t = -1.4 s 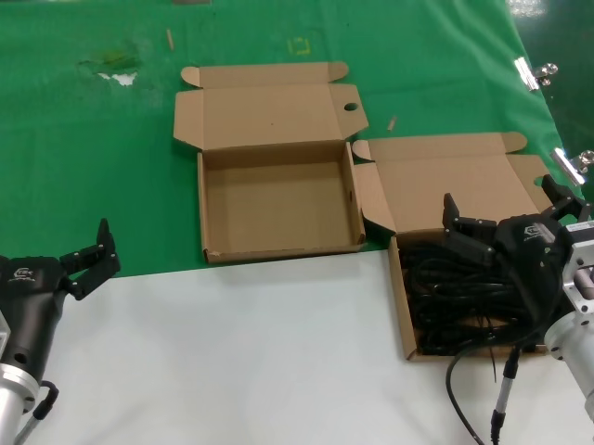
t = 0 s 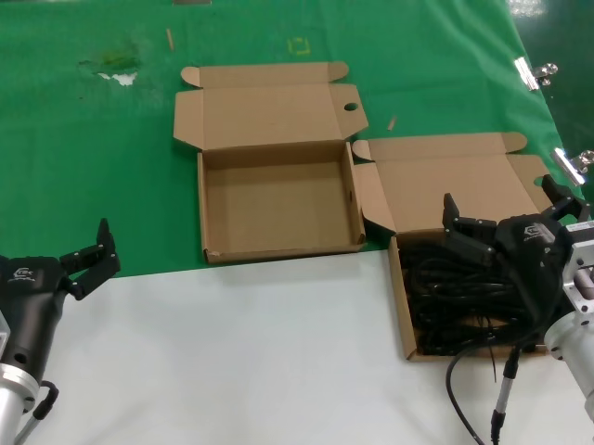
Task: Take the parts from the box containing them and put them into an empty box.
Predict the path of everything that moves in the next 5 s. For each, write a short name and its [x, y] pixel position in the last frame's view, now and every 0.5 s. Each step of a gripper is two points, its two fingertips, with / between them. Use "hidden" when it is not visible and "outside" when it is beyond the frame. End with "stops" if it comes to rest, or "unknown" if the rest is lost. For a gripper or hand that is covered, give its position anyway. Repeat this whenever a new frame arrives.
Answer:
robot's left gripper: outside/[103, 221] outside/[102, 220] [8, 215]/[93, 215] [26, 210]/[80, 210] [45, 206]/[63, 206] [51, 206]/[58, 206] stops
robot's right gripper: [450, 198]/[544, 180] [450, 198]/[544, 180] [441, 198]/[535, 177] [433, 192]/[521, 138] [428, 263]/[472, 162] [491, 334]/[485, 227] [553, 359]/[535, 258] [559, 350]/[542, 258] [555, 332]/[542, 254] [548, 308]/[542, 264] [542, 288]/[540, 272]

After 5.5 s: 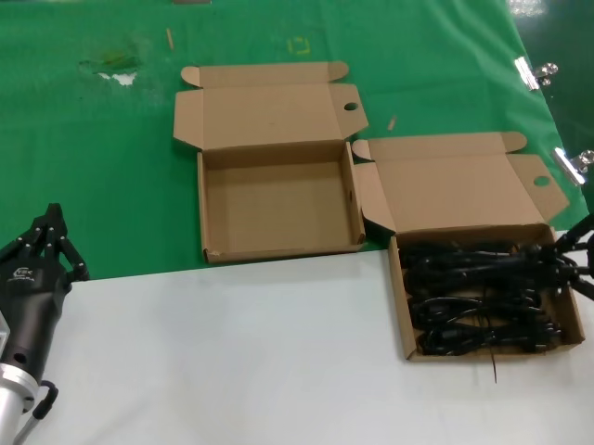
bundled black power cable: [491, 271] [431, 215] [376, 174] [339, 191] [303, 207] [296, 214] [298, 218] stops
robot's right gripper: [536, 265]/[535, 256] [497, 206]/[497, 196] [400, 169]/[400, 160] [330, 190]/[330, 181] [322, 207]/[321, 198] [329, 213]/[329, 205] [328, 217]/[327, 205] [331, 229]/[330, 195] [345, 231]/[346, 170] [376, 235]/[386, 148] [409, 235]/[434, 139]

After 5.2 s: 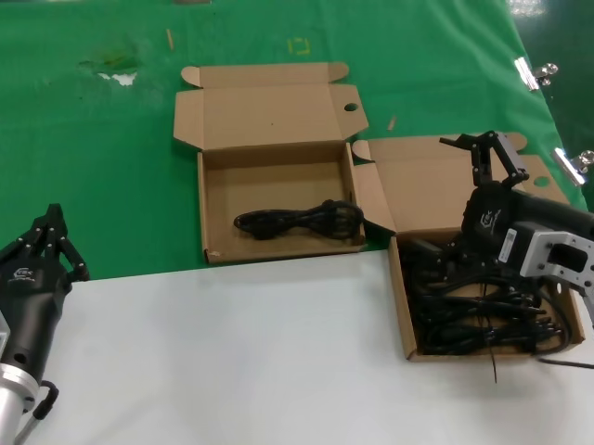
robot's left gripper: [51, 206]/[58, 206] [49, 206]/[60, 206] [35, 208]/[73, 208] [16, 212]/[88, 212] outside/[100, 219] outside/[103, 221] stops
robot's right gripper: [416, 241]/[444, 144] [412, 237]/[446, 141] [402, 219]/[457, 131] [403, 204]/[476, 129] [414, 193]/[500, 138] [433, 191]/[527, 159] [448, 195]/[543, 177] stops

